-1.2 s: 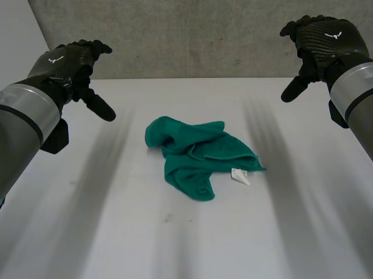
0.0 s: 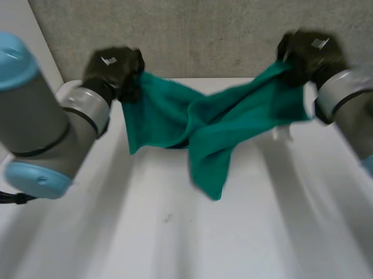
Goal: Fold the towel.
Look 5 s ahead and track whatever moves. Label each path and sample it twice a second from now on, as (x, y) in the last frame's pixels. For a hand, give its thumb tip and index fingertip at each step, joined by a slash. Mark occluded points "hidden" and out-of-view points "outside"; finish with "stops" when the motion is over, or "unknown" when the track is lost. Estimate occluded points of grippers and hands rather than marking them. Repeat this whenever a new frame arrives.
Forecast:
green towel: (210, 121) (208, 144) (207, 167) (210, 172) (213, 170) (213, 168) (216, 166) (219, 164) (200, 125) (181, 86) (186, 118)
left robot hand: (135, 98)/(140, 73) (132, 125)/(135, 90) (128, 152)/(130, 108) (137, 178)/(140, 142) (145, 185)/(148, 162) (142, 175)/(144, 156) (127, 162)/(130, 148) (110, 149)/(114, 140) (100, 119)/(103, 108) (90, 88)/(92, 76) (94, 134)/(97, 122)
right robot hand: (286, 80)/(280, 62) (281, 111)/(275, 95) (277, 142)/(269, 129) (276, 149)/(268, 137) (276, 151)/(268, 138) (276, 150)/(268, 137) (286, 151)/(275, 138) (298, 153)/(283, 138) (294, 124)/(283, 105) (291, 94)/(282, 73) (286, 144)/(277, 122)

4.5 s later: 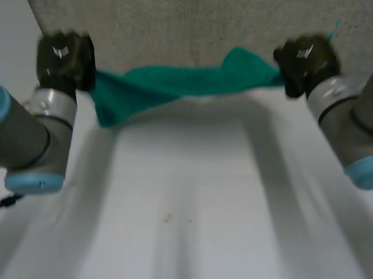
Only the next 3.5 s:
green towel: (181, 86) (186, 118) (190, 145) (193, 147) (196, 149) (196, 134) (193, 81) (186, 64)
left robot hand: (90, 88)/(92, 76) (94, 134)/(97, 122) (95, 170)/(98, 159) (79, 169)/(82, 157) (63, 169)/(67, 156) (60, 127)/(64, 112) (69, 69)/(71, 54) (76, 92)/(77, 78)
right robot hand: (291, 94)/(282, 73) (286, 144)/(277, 122) (289, 182)/(279, 160) (321, 166)/(310, 148) (354, 151)/(340, 136) (352, 115)/(341, 102) (327, 63)/(321, 48) (314, 87)/(308, 71)

